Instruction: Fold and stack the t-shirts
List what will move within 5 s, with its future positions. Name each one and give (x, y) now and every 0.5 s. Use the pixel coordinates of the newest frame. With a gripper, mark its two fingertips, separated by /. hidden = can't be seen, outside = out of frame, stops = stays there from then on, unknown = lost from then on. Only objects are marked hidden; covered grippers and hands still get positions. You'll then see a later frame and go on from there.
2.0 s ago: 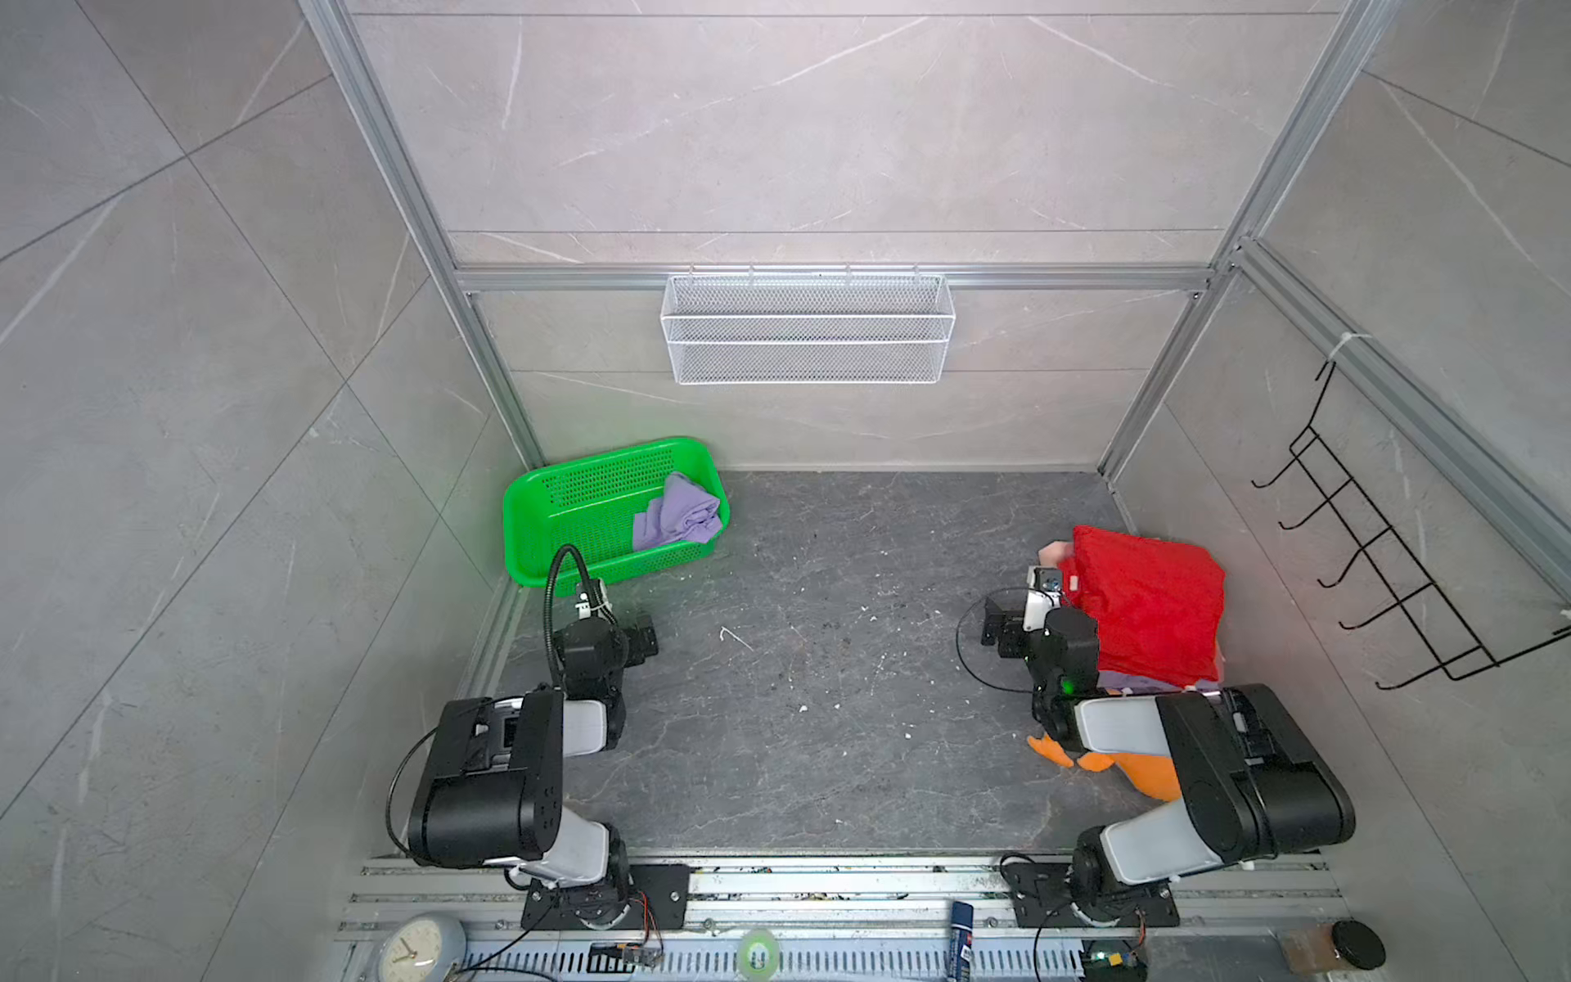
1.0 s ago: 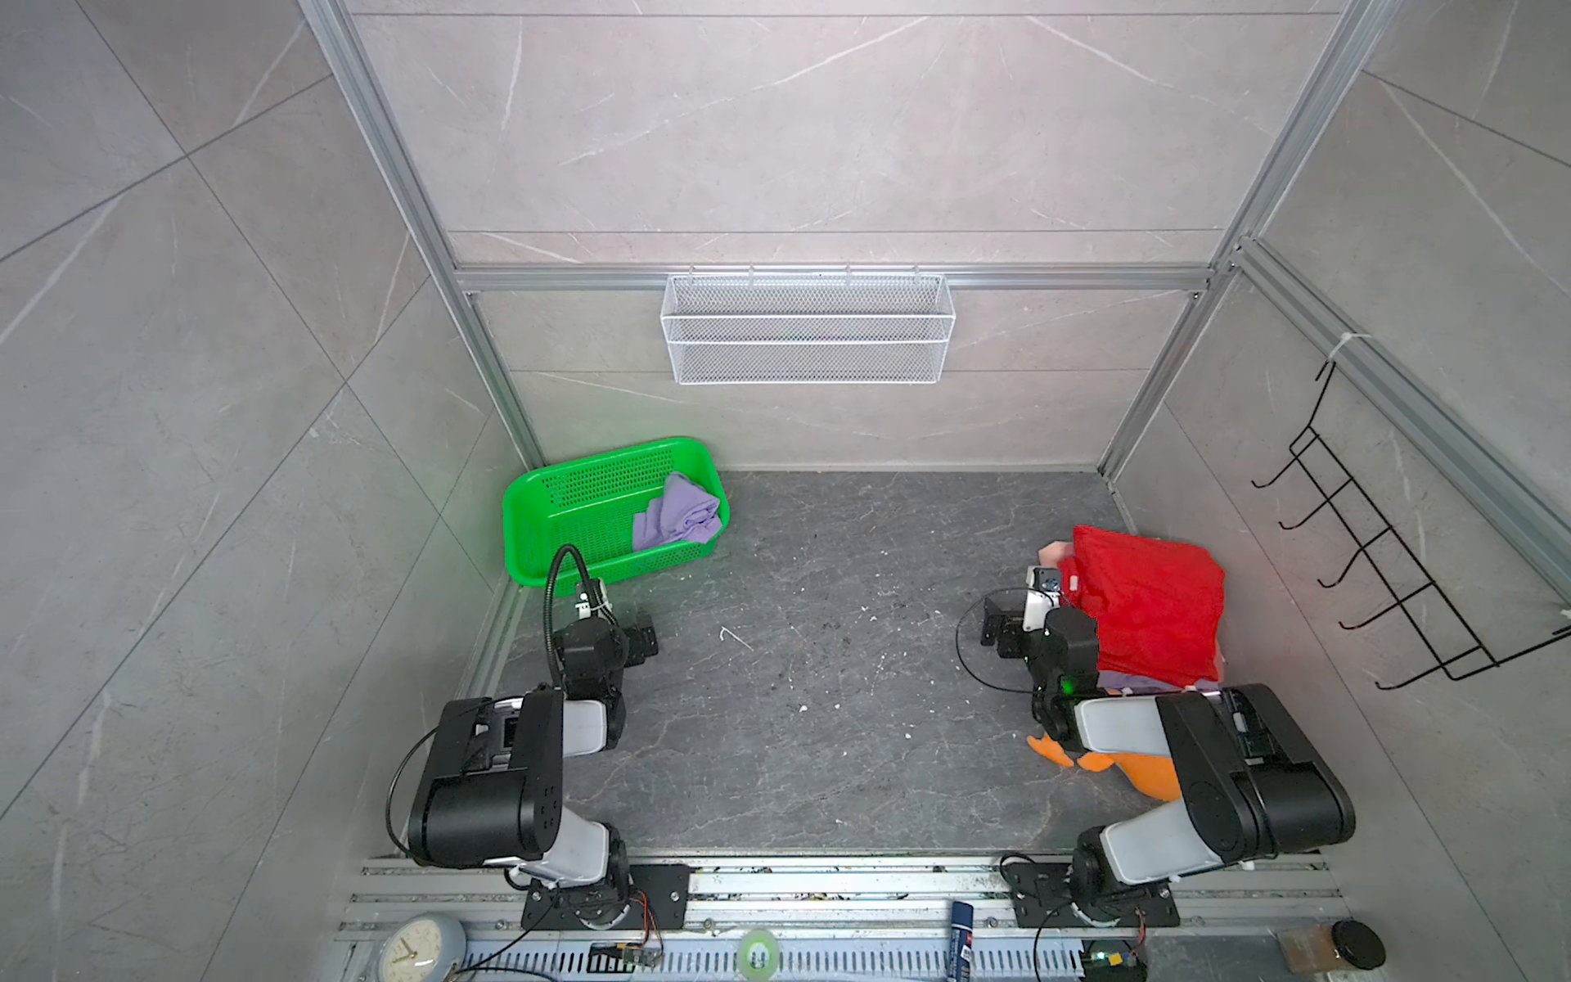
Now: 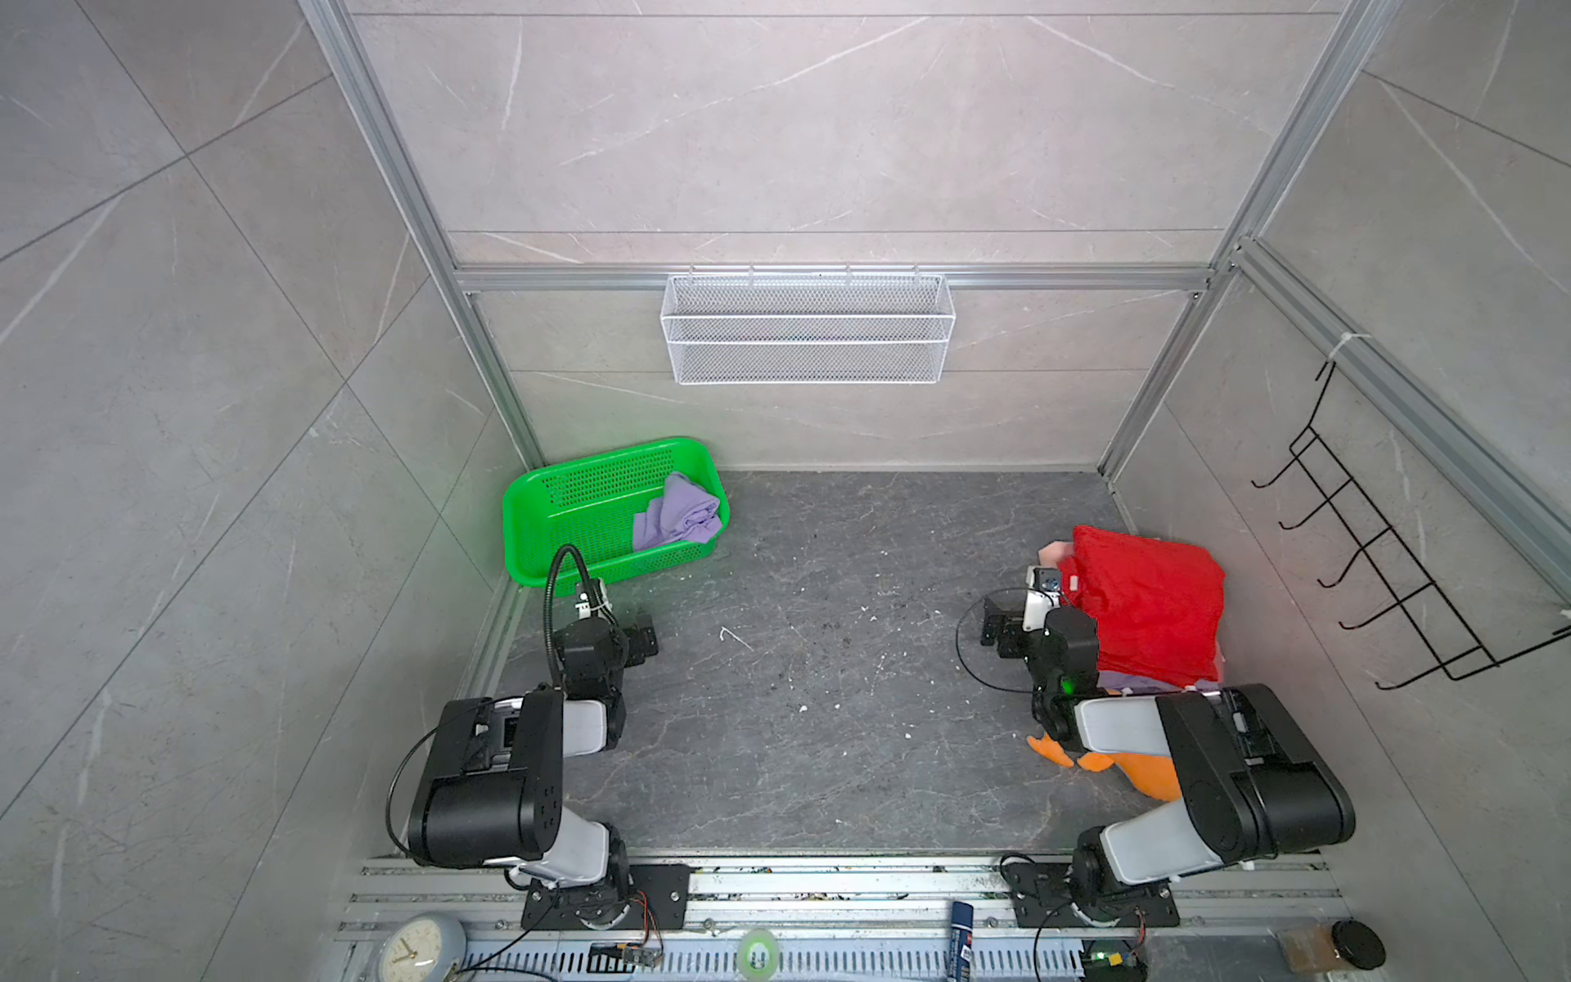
left gripper: (648, 631)/(651, 651) (648, 631)/(651, 651) (648, 631)/(651, 651) (648, 631)/(651, 651) (648, 631)/(651, 651) (647, 601)/(655, 626) (646, 565)/(662, 595) (738, 620)/(755, 640) (759, 628)/(774, 647) (713, 546)/(721, 570) (687, 503)/(691, 524)
right gripper: (989, 616)/(987, 641) (989, 616)/(987, 641) (989, 616)/(987, 641) (989, 616)/(987, 641) (989, 616)/(987, 641) (950, 613)/(949, 632) (901, 605)/(903, 619) (824, 639)/(827, 654) (819, 636)/(820, 653) (821, 576)/(822, 605) (814, 547)/(817, 581)

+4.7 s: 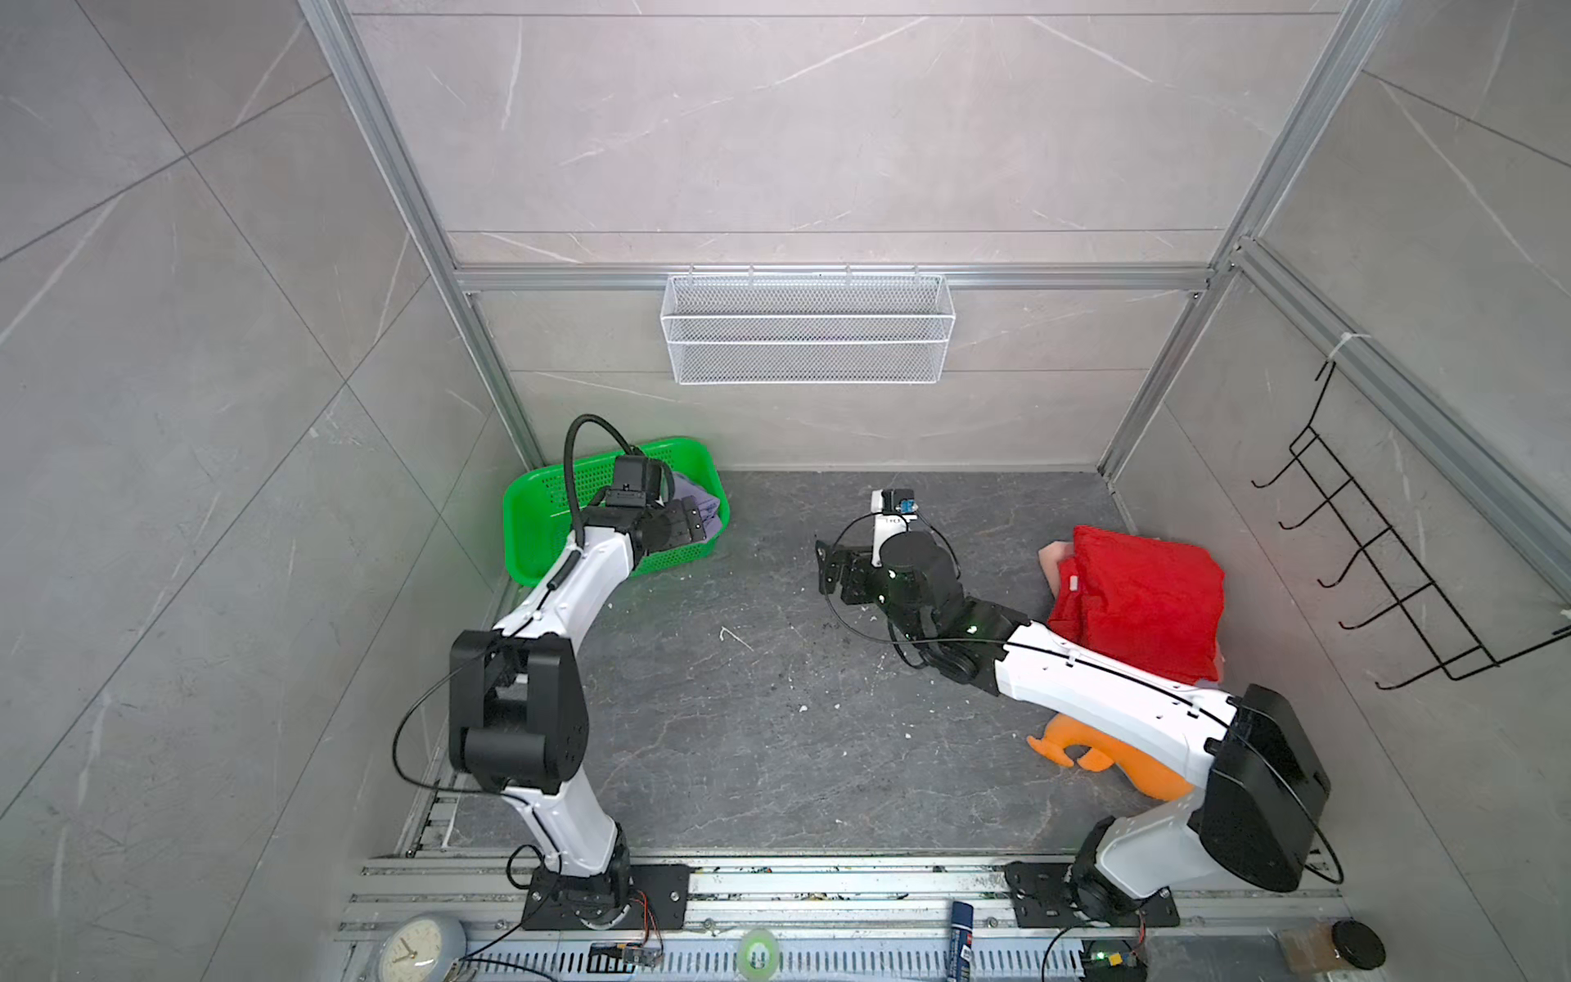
purple t-shirt: (680, 516) (676, 512) (668, 496) (688, 502) (799, 655) (825, 692) (825, 692) (825, 691) (825, 687) (835, 682) (849, 681)
left gripper: (690, 506)/(695, 533) (686, 500)/(688, 518) (678, 478)/(678, 487) (692, 479)/(694, 487) (744, 541)/(751, 566) (783, 640)/(787, 669) (817, 746)/(817, 776) (821, 741)/(819, 766) (820, 712)/(819, 727) (771, 671)/(772, 680) (717, 635)/(719, 642)
right gripper: (820, 547)/(822, 582) (811, 546)/(813, 581) (804, 545)/(806, 579) (862, 531)/(866, 570) (892, 567)/(897, 606) (905, 641)/(906, 677) (916, 722)/(913, 754) (894, 737)/(893, 767) (883, 743)/(883, 763) (929, 702)/(928, 713) (984, 648)/(982, 657)

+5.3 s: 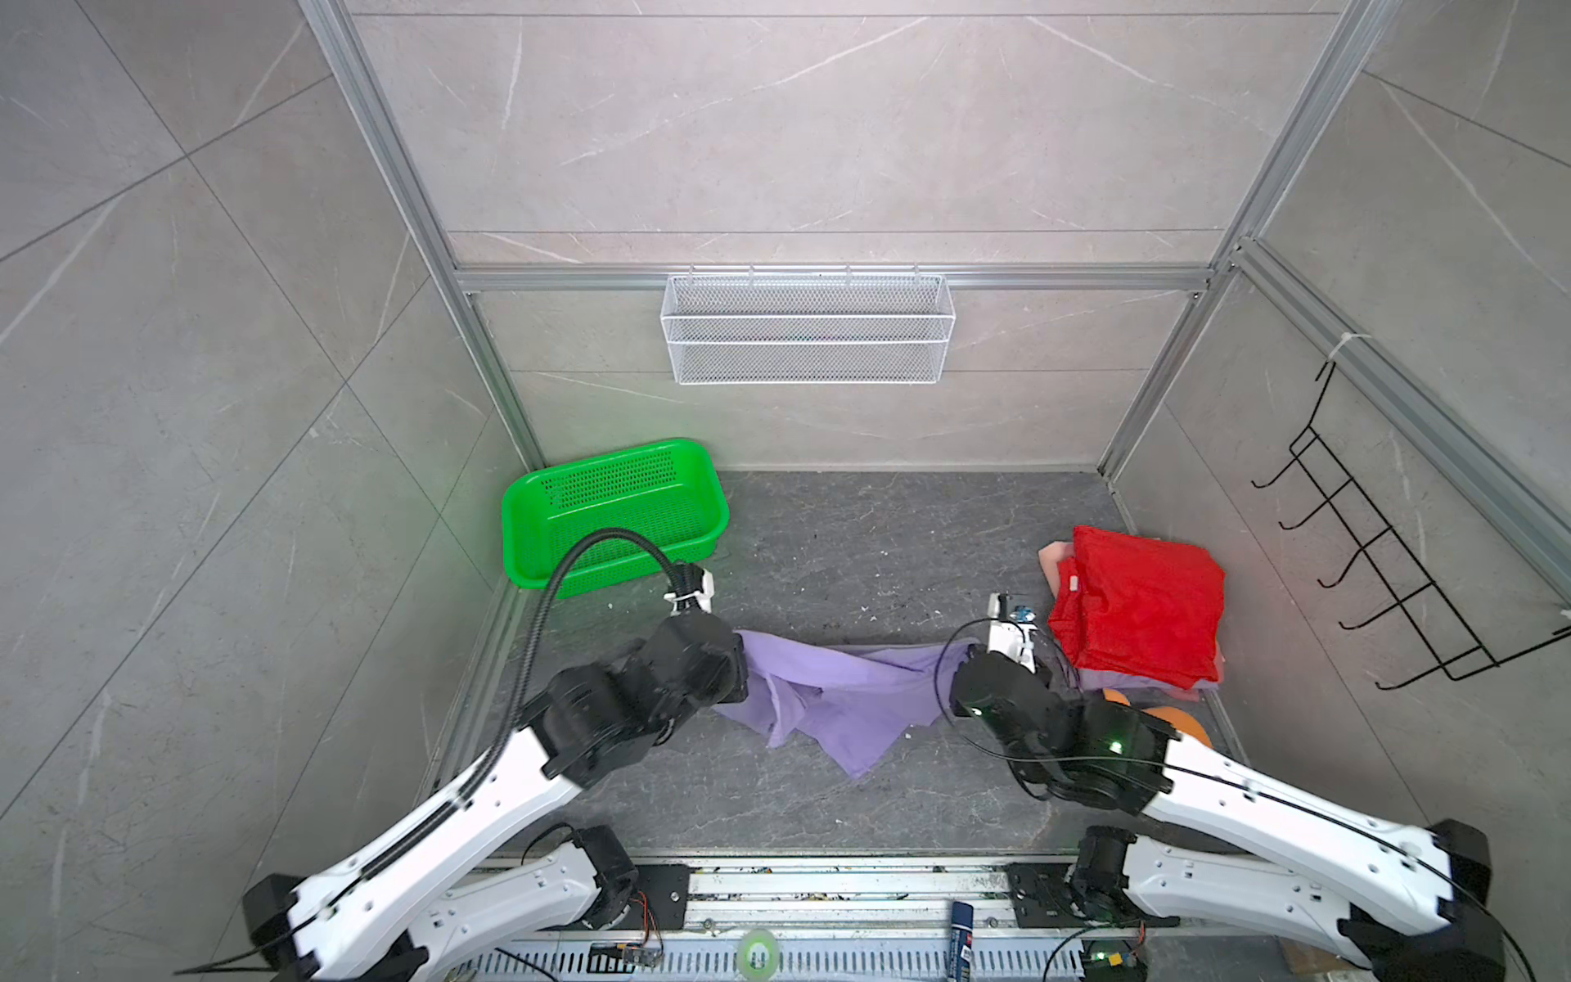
purple t-shirt: (849, 690) (839, 669) (837, 665) (838, 665) (840, 665) (839, 666) (852, 647) (879, 609) (899, 611) (919, 613) (864, 631)
left gripper: (739, 638)/(741, 646) (749, 591)/(749, 603) (782, 602)/(782, 624) (838, 618)/(835, 645) (853, 630)/(848, 653) (839, 636)/(834, 646) (767, 610)/(767, 619) (658, 579)/(663, 587) (651, 594)/(656, 601) (645, 608)/(649, 616) (690, 603)/(693, 615)
right gripper: (962, 660)/(960, 670) (930, 615)/(929, 627) (934, 627)/(931, 648) (940, 661)/(935, 686) (931, 682)/(926, 707) (919, 690)/(916, 702) (974, 612)/(971, 621) (1075, 484)/(1070, 493) (1104, 465)/(1099, 474) (1133, 446)/(1128, 455) (970, 466)/(969, 479)

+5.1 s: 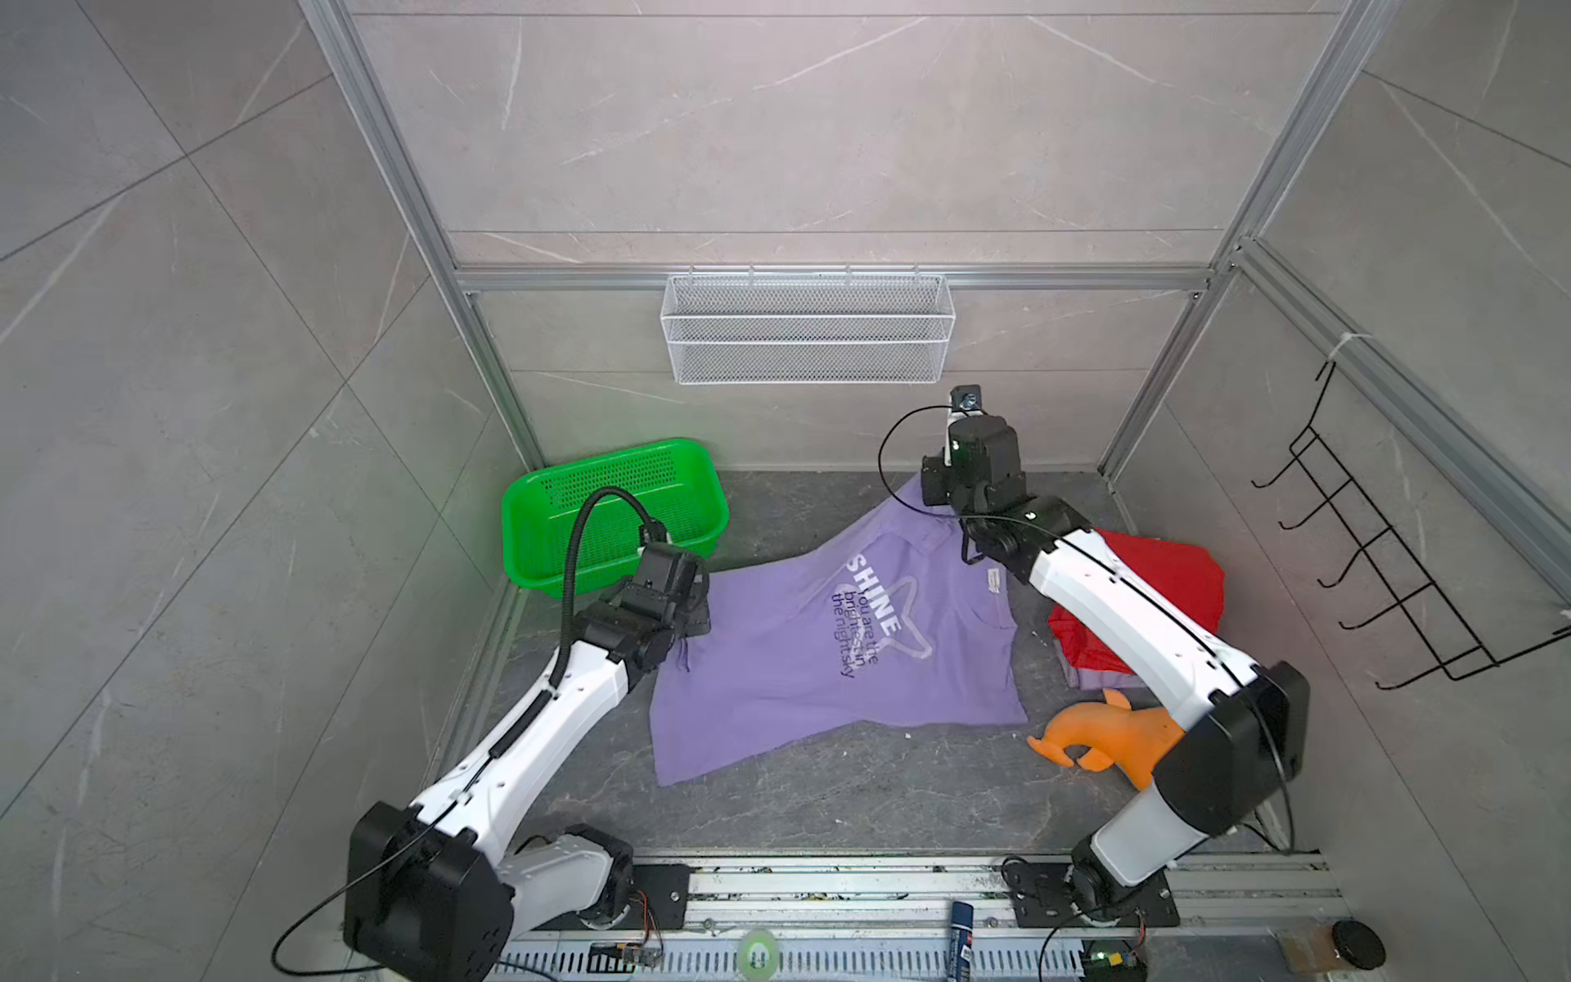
left gripper: (702, 601)/(704, 614) (710, 591)/(713, 620) (695, 669)/(703, 698) (685, 721)/(694, 746) (689, 727)/(693, 741) (696, 692)/(698, 702) (700, 657)/(702, 667) stops
right gripper: (928, 471)/(928, 486) (937, 469)/(936, 501) (981, 574)/(976, 605) (995, 639)/(990, 666) (986, 653)/(984, 667) (985, 617)/(982, 627) (977, 574)/(974, 584) (982, 574)/(979, 584) (979, 592)/(977, 606) (975, 599)/(972, 611) (985, 585)/(983, 595)

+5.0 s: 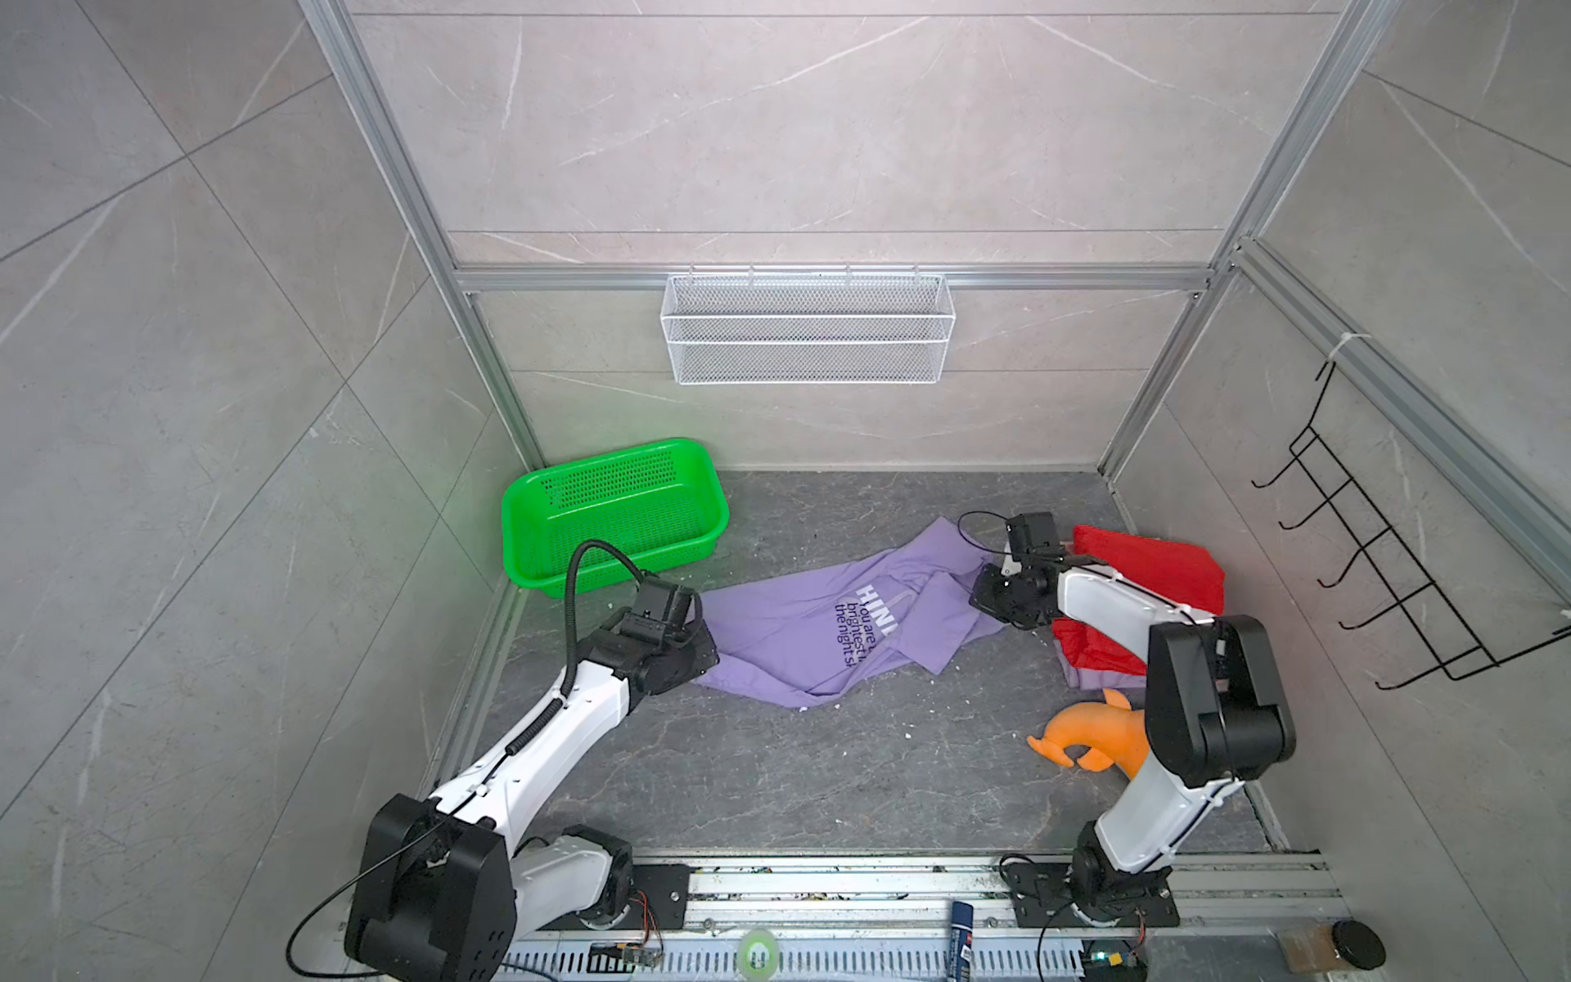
purple t-shirt: (840, 624) (913, 572) (940, 610) (906, 590) (977, 472) (872, 579) (864, 592) (864, 592) (864, 592) (863, 603) (862, 618)
left gripper: (709, 653)/(712, 663) (687, 624)/(690, 633) (658, 563)/(661, 571) (722, 482)/(725, 491) (683, 453)/(686, 463) (705, 647)/(710, 666) (726, 614)/(733, 636) (758, 602)/(765, 628) (758, 617)/(763, 632) (737, 642)/(742, 655) (711, 668)/(716, 683)
right gripper: (977, 592)/(974, 601) (1105, 496)/(1102, 506) (1259, 456)/(1254, 466) (1087, 369)/(1082, 379) (1238, 389)/(1231, 396) (1091, 622)/(1084, 652) (1019, 583)/(1017, 612) (954, 560)/(949, 582) (947, 591)/(942, 605) (970, 628)/(965, 641) (995, 657)/(991, 673)

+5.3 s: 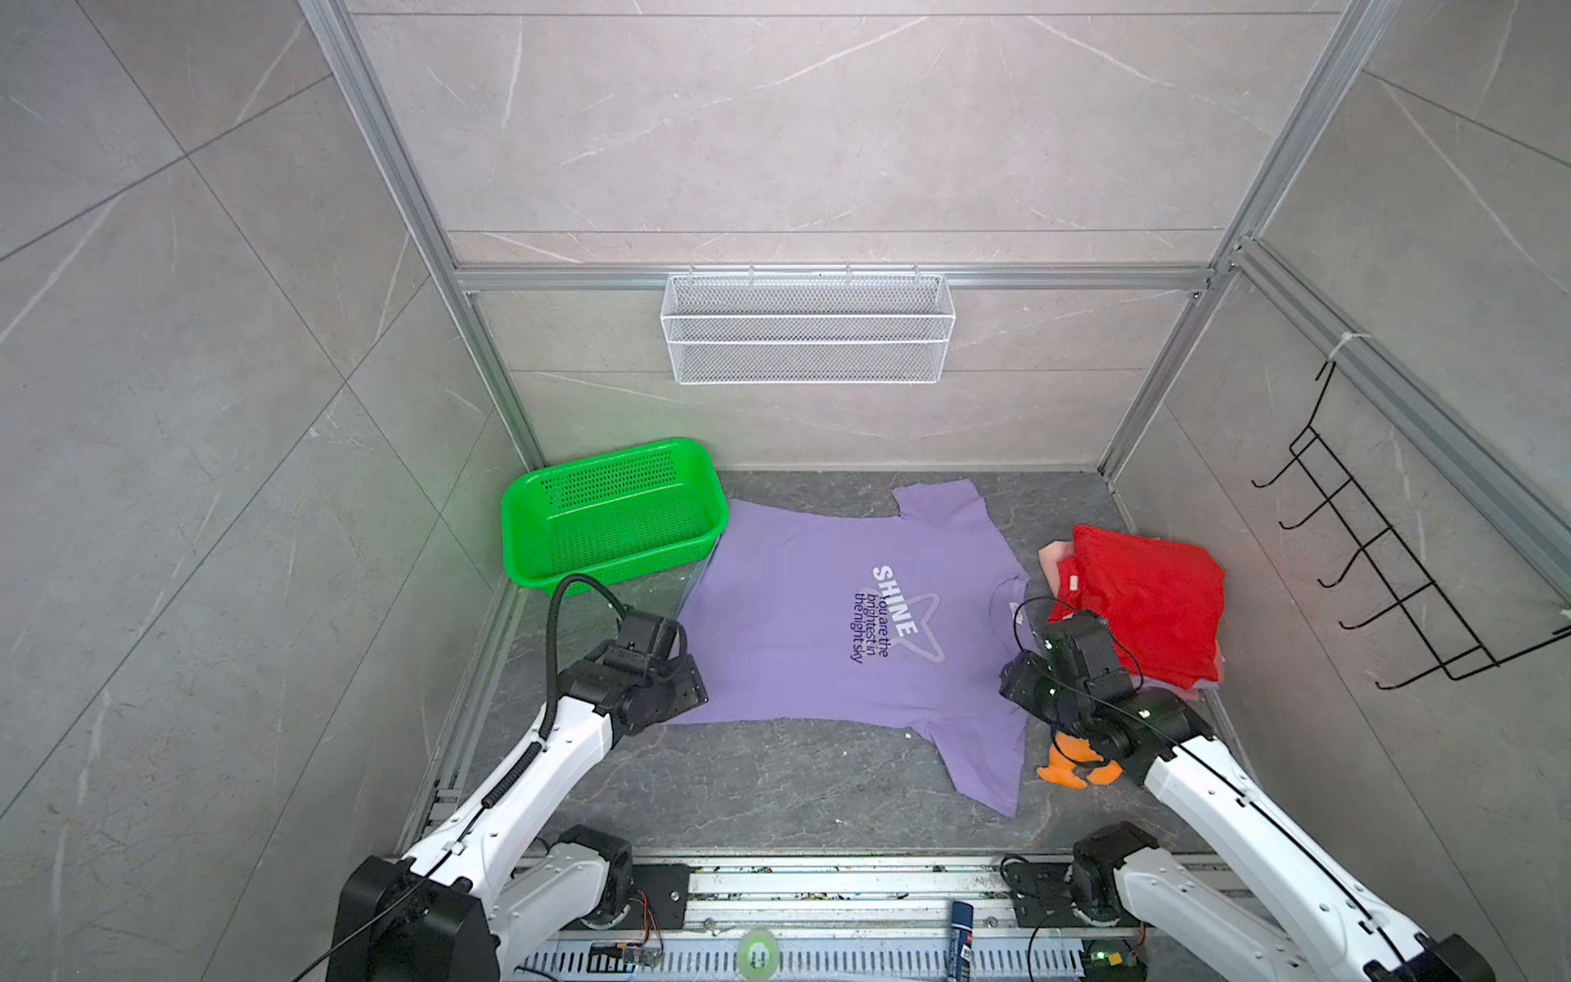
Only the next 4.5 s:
purple t-shirt: (862, 626) (862, 626) (862, 626) (862, 642) (863, 664) (864, 670) stops
left gripper: (697, 682)/(702, 697) (721, 627)/(729, 654) (738, 597)/(744, 618) (741, 600)/(746, 614) (731, 635)/(736, 649) (736, 599)/(743, 620) (748, 573)/(754, 595) (747, 595)/(752, 612) (737, 608)/(744, 628) (736, 559)/(744, 584)
right gripper: (1009, 673)/(1004, 690) (969, 612)/(959, 637) (935, 574)/(928, 595) (925, 581)/(920, 596) (938, 611)/(933, 624) (936, 560)/(930, 580) (926, 541)/(919, 563) (926, 561)/(919, 579) (935, 571)/(927, 589) (950, 510)/(943, 532)

